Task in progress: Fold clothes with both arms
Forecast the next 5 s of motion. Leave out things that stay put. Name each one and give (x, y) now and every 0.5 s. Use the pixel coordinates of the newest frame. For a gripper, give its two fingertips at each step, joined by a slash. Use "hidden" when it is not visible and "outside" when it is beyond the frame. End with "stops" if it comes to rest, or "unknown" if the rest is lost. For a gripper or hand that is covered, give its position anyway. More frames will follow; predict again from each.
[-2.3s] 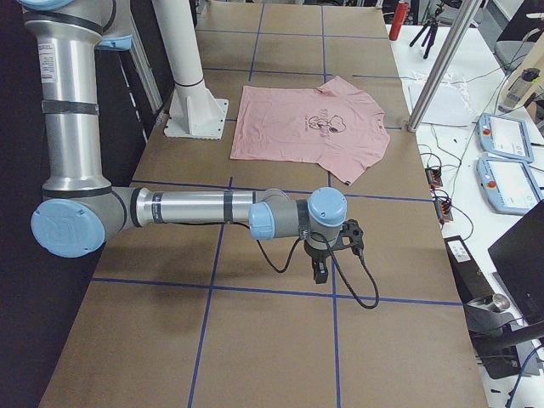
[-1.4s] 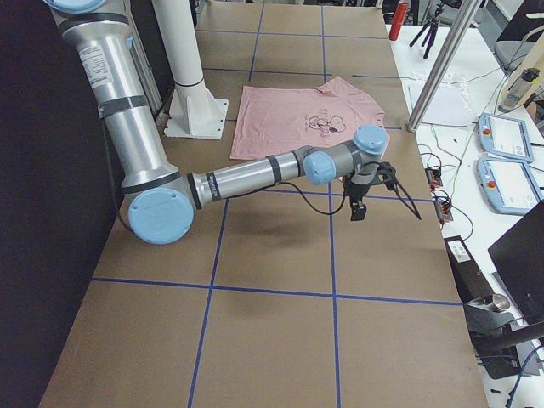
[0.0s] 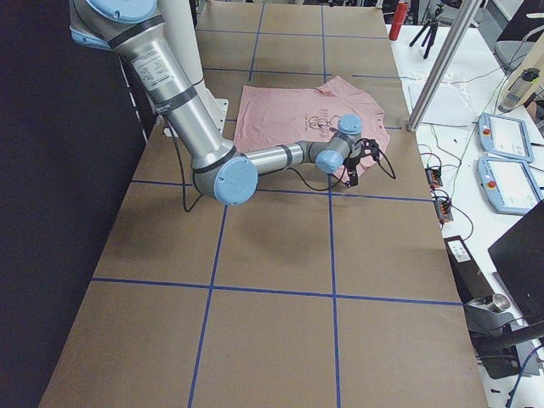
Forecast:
robot's right gripper: (348, 168)/(352, 185) (346, 170)/(350, 186) (349, 174)/(352, 189) (348, 175)/(351, 189) (347, 178)/(350, 188) (348, 181)/(348, 182) (349, 164)/(349, 164) (349, 137)/(349, 137) (353, 128)/(353, 128) (350, 127)/(350, 128) (344, 119)/(346, 130)

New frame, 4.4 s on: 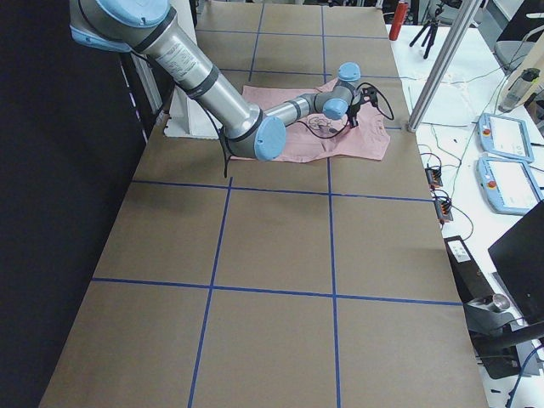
robot's left gripper: (337, 3)/(331, 10) (339, 4)/(335, 11) (341, 29)/(341, 36) (342, 59)/(344, 67) (336, 72)/(338, 81) (335, 76)/(337, 84) (336, 79)/(337, 84) (337, 82)/(337, 82) (340, 83)/(340, 83) (344, 100)/(344, 101) (341, 105)/(343, 108)
robot's right gripper: (351, 127)/(351, 127) (346, 122)/(349, 130) (338, 115)/(339, 129) (336, 126)/(335, 141) stops

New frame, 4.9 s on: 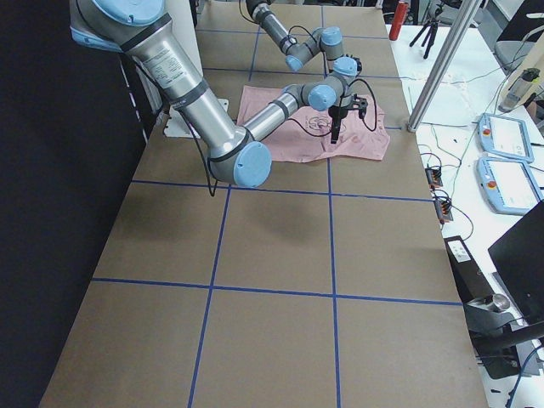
robot's left gripper: (342, 105)/(344, 107) (332, 98)/(336, 104) (310, 76)/(312, 83) (304, 67)/(304, 74) (303, 67)/(304, 73) (303, 67)/(303, 73) (303, 67)/(303, 74) (303, 67)/(303, 74) (294, 70)/(297, 76) (259, 85)/(264, 93) (245, 88)/(251, 97)
robot's right gripper: (334, 128)/(333, 143) (328, 130)/(326, 146) (288, 137)/(284, 153) (249, 142)/(243, 156) (240, 147)/(234, 161) (238, 149)/(233, 161) (236, 154)/(234, 158) (237, 147)/(237, 148) (245, 129)/(245, 130) (249, 124)/(249, 124) (250, 123)/(249, 124)

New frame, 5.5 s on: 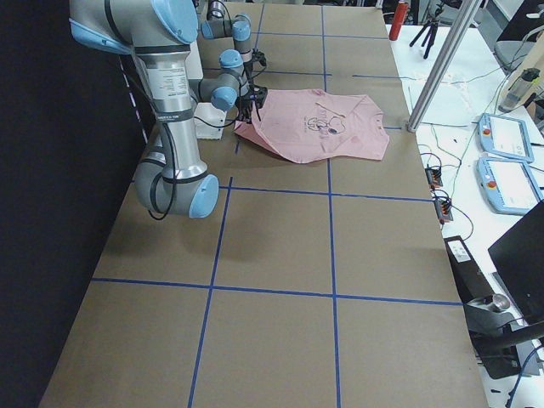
pink t-shirt: (311, 126) (311, 126) (311, 126) (311, 126) (301, 120) (296, 117) (301, 117) (306, 118) (311, 118) (314, 118) (316, 118)
robot's left gripper: (245, 87)/(250, 96) (245, 87)/(249, 96) (245, 90)/(247, 94) (245, 89)/(245, 89) (239, 69)/(239, 69) (228, 58)/(228, 58) (238, 54)/(238, 54) (273, 58)/(273, 59) (308, 68)/(308, 68) (321, 77)/(321, 77) (329, 77)/(329, 77)
robot's right gripper: (250, 123)/(249, 124) (250, 123)/(249, 124) (250, 124)/(249, 124) (250, 124)/(250, 125) (245, 126)/(245, 127) (221, 121)/(221, 121) (242, 118)/(242, 118) (290, 120)/(290, 121) (324, 125)/(324, 126) (343, 136)/(343, 136) (352, 137)/(352, 138)

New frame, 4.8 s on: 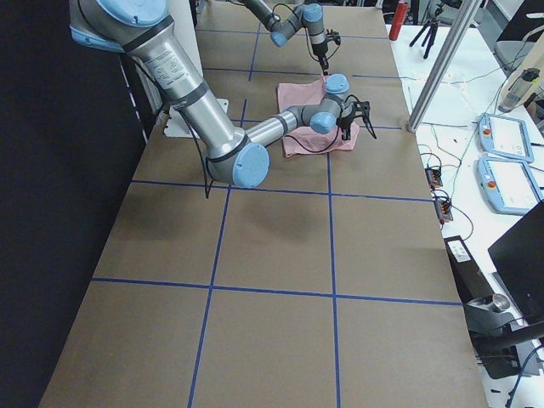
pink t-shirt: (316, 118) (317, 118) (317, 119) (318, 119) (318, 119) (318, 119) (318, 119) (318, 119) (318, 119) (319, 119) (306, 126)
robot's left gripper: (326, 77)/(326, 77) (332, 77)/(332, 77) (334, 77)/(334, 78) (333, 76)/(335, 79) (330, 69)/(335, 76) (328, 65)/(333, 71) stops
robot's right gripper: (349, 139)/(349, 139) (354, 137)/(353, 137) (353, 136)/(353, 136) (350, 132)/(351, 141) (334, 129)/(334, 145) (301, 136)/(296, 152) (291, 144)/(287, 159) (290, 149)/(286, 159) (291, 154)/(290, 156) (288, 155)/(288, 155) (254, 164)/(254, 164)

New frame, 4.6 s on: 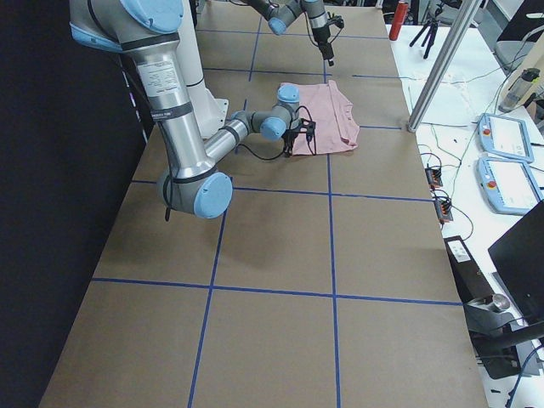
pink t-shirt: (319, 119) (300, 129) (282, 140) (269, 147) (269, 147) (269, 147) (269, 147) (274, 142) (283, 137) (296, 133) (308, 128)
robot's left gripper: (326, 62)/(331, 68) (324, 64)/(329, 70) (316, 69)/(321, 75) (275, 87)/(282, 95) (256, 101)/(263, 109) (261, 101)/(267, 108) (266, 103)/(269, 106) (278, 100)/(278, 100) (311, 93)/(311, 93) (347, 97)/(347, 97) (359, 104)/(359, 104)
robot's right gripper: (282, 157)/(281, 158) (239, 165)/(238, 166) (211, 158)/(210, 162) (239, 134)/(233, 149) (256, 123)/(248, 141) (257, 122)/(249, 140) (257, 122)/(249, 140) (257, 122)/(249, 140) (258, 123)/(250, 140) (259, 124)/(252, 142) (263, 126)/(256, 143)

